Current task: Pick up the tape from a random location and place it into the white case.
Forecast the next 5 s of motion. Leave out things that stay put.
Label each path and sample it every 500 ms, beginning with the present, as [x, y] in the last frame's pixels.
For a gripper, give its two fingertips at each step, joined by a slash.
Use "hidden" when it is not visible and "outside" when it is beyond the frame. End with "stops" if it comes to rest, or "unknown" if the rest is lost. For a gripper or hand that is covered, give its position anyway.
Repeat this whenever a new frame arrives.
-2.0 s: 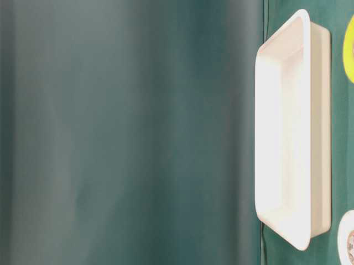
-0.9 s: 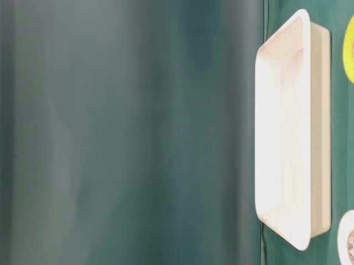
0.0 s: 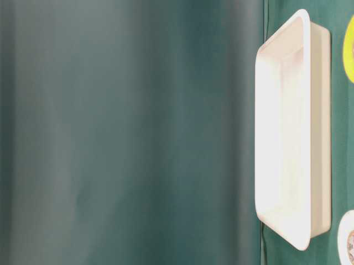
robot's left gripper: outside outside [66, 189]/[35, 206] [35, 77]/outside [52, 29]/outside [62, 27]/outside [142, 22]/outside [158, 32]/[156, 3] [160, 34]/[158, 5] [161, 29]/outside [215, 32]/outside

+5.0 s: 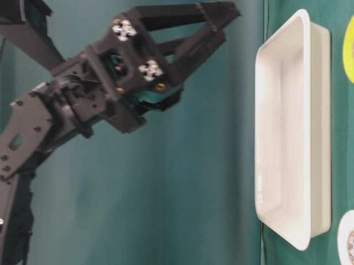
yellow tape roll: [351, 50] [351, 50] [351, 50] hidden hidden hidden hidden [337, 57] [230, 57] [151, 46] [131, 44]
robot's left gripper: [216, 32]/outside [304, 41]/[344, 9] outside outside outside outside outside [333, 43]/[344, 35] [214, 47]/[216, 40] [137, 36]/[134, 28] [119, 35]/[115, 28]

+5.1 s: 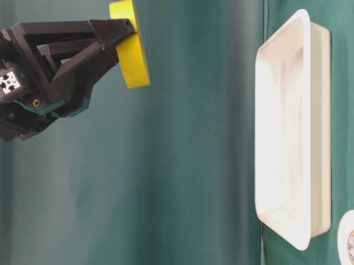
yellow tape roll: [130, 44] [131, 44] [131, 51] [139, 95] [148, 129] [151, 138] [183, 144] [233, 147] [282, 152] [289, 149] [290, 149]
robot's left gripper: [119, 35]/[115, 28] [119, 36]/[115, 28] [121, 38]/[117, 31] [135, 97]/[133, 92] [143, 135]/[142, 130] [143, 135]/[142, 130] [165, 136]/[165, 131] [235, 138]/[237, 133] [279, 143]/[283, 138] [278, 144]/[288, 133] [275, 147]/[292, 127]

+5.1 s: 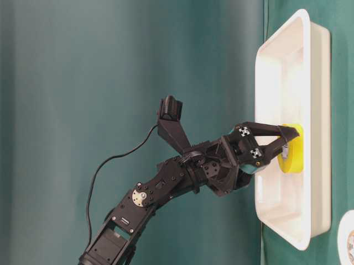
robot's left gripper: [275, 147]/[292, 127] [228, 141]/[239, 121] [172, 139]/[174, 120] [161, 146]/[161, 128] [159, 149]/[158, 139] [137, 173]/[128, 172] [103, 252]/outside outside outside outside outside

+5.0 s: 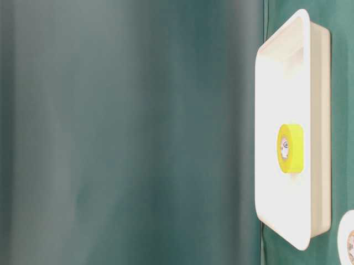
robot's right gripper: outside outside outside/[102, 10] [79, 83]/[99, 105] [78, 125]/[99, 136] [128, 127]/[137, 133] [183, 125]/[180, 126] [179, 124]/[177, 124] [191, 129]/[186, 127] [256, 148]/[235, 141] [339, 161]/[299, 149]

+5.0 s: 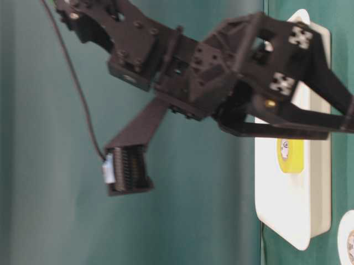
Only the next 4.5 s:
black tape roll: hidden hidden hidden hidden hidden [280, 135] [255, 132] [211, 127] [175, 123] [176, 123]
robot's right gripper: [338, 160]/[299, 148] outside/[353, 152] outside outside outside [284, 157]/[275, 153] [186, 139]/[185, 137] [139, 132]/[142, 130] stops

